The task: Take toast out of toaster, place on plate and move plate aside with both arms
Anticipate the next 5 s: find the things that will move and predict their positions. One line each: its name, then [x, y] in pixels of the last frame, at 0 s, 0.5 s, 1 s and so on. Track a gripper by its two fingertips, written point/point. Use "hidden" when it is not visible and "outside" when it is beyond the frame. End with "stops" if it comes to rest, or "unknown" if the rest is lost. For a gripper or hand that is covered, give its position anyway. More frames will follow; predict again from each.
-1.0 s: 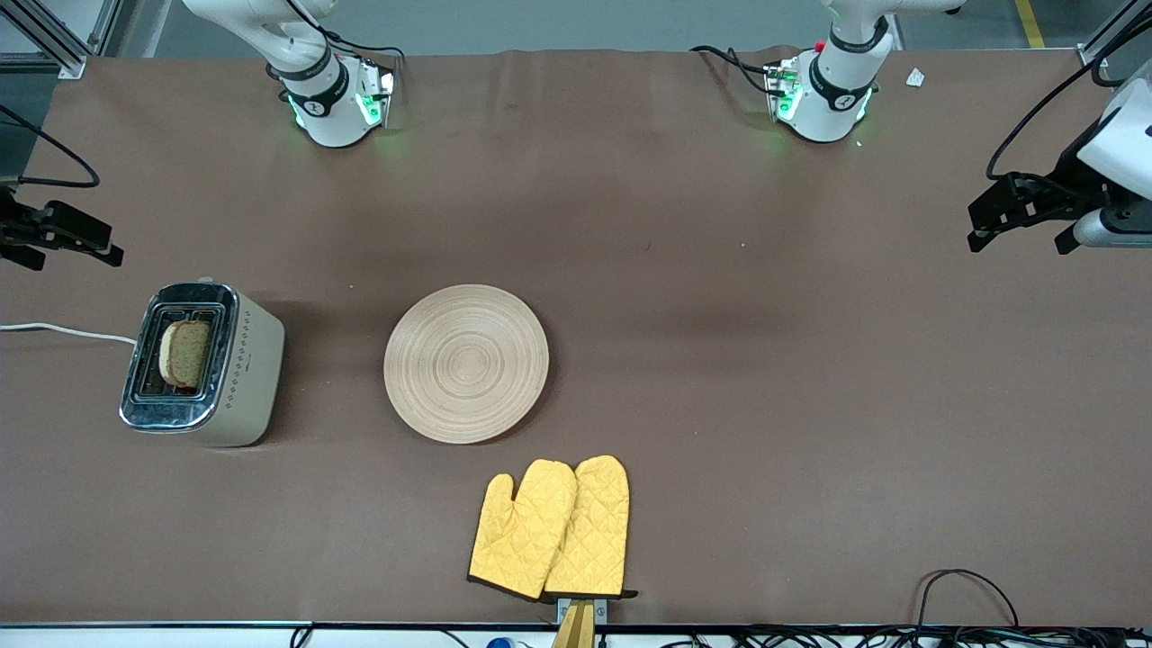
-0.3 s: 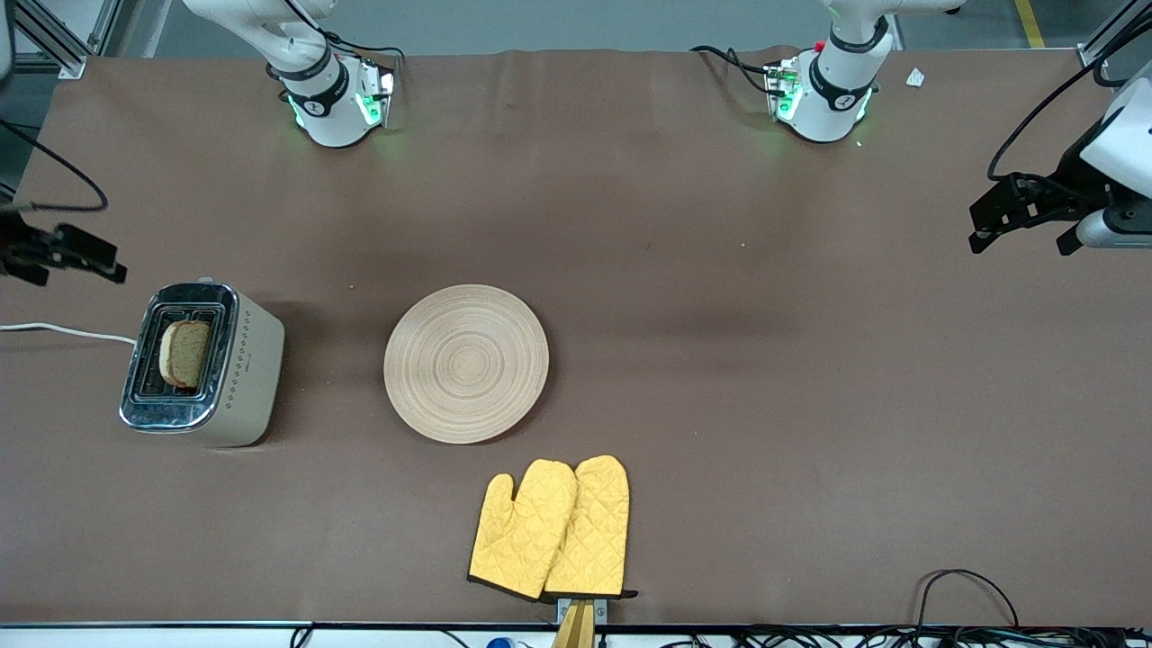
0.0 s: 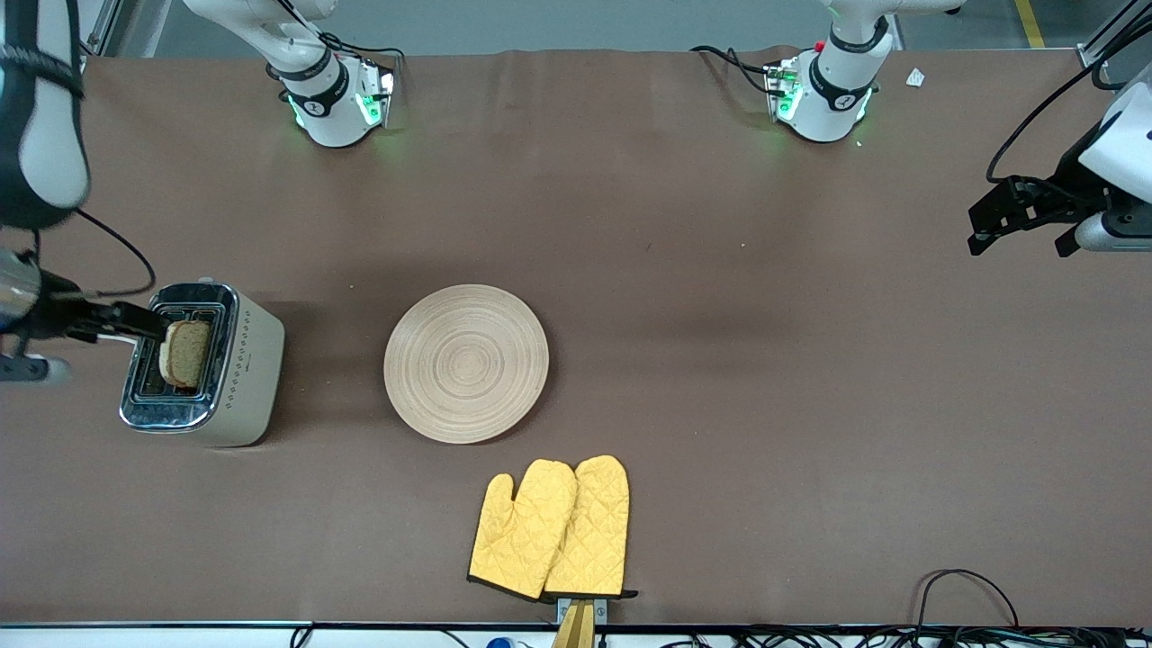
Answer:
slice of toast: [184, 355] [184, 355] [184, 355] [244, 356] [308, 358] [367, 359] [406, 357] [444, 355] [433, 361] stops
robot's left gripper: [974, 250]/[1054, 251] [975, 250]/[1054, 251] [975, 250]/[1055, 251] [975, 250]/[1055, 251] [975, 249]/[1054, 251] [964, 257]/[1042, 259] [952, 263]/[1028, 266] [851, 274]/[905, 282] [695, 334]/[733, 334] [549, 349]/[586, 353] [519, 347]/[547, 354]
robot's right gripper: [96, 335]/[160, 335] [137, 341]/[195, 341] [144, 337]/[198, 338] [166, 347]/[178, 347] [127, 338]/[134, 337] [378, 346]/[382, 346] [473, 333]/[477, 333] [415, 344]/[419, 343] [354, 363]/[381, 355] [227, 351]/[273, 341] [35, 322]/[105, 316]

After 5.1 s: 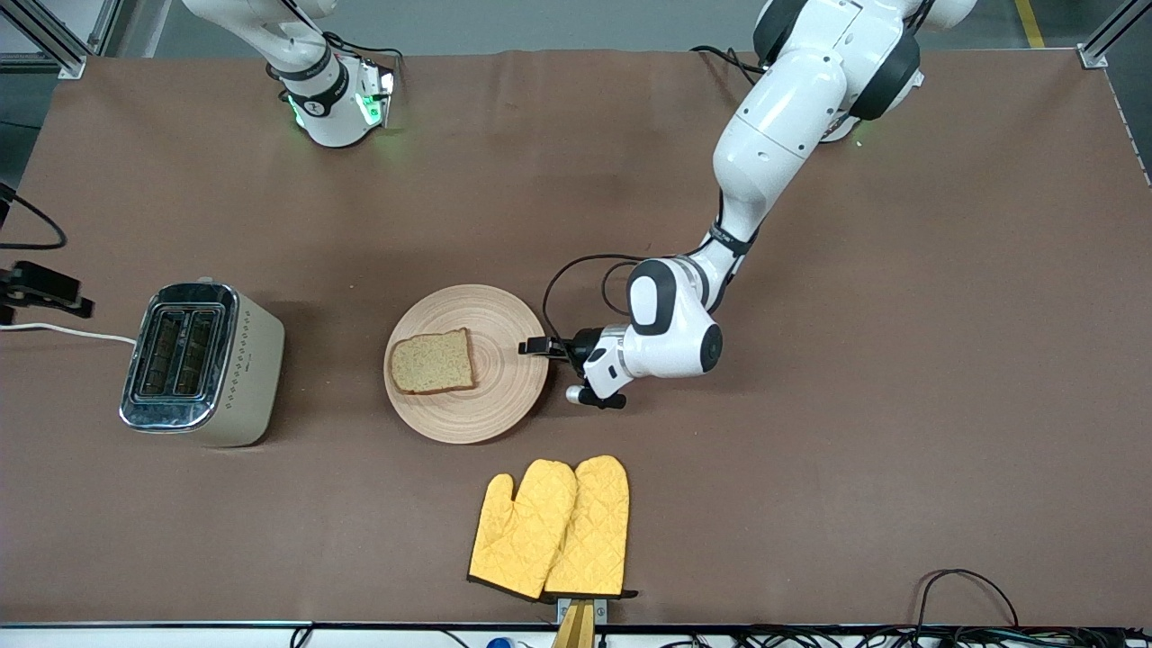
slice of toast: [432, 362] [424, 365] [472, 399] [607, 401] [775, 390] [794, 394] stops
round wooden plate: [466, 364] [458, 365] [512, 400] [648, 405] [812, 394] [826, 396] stops
robot's left gripper: [519, 349]/[543, 354] [518, 350]/[522, 351] [562, 387]/[565, 388] [726, 396]/[728, 397] [892, 383]/[892, 384] [889, 384]/[889, 385] [900, 383]/[902, 387] [930, 396]/[958, 421] [932, 371]/[994, 404] [1013, 314]/[1098, 334] [979, 269]/[1057, 277]
robot's right gripper: [18, 318]/[91, 312] outside/[74, 292] [41, 285]/[114, 279] [45, 286]/[118, 280] [30, 284]/[103, 280] [30, 284]/[103, 280] [34, 284]/[107, 280] [25, 283]/[100, 278] [14, 274]/[90, 270] outside/[73, 268] outside/[75, 268]

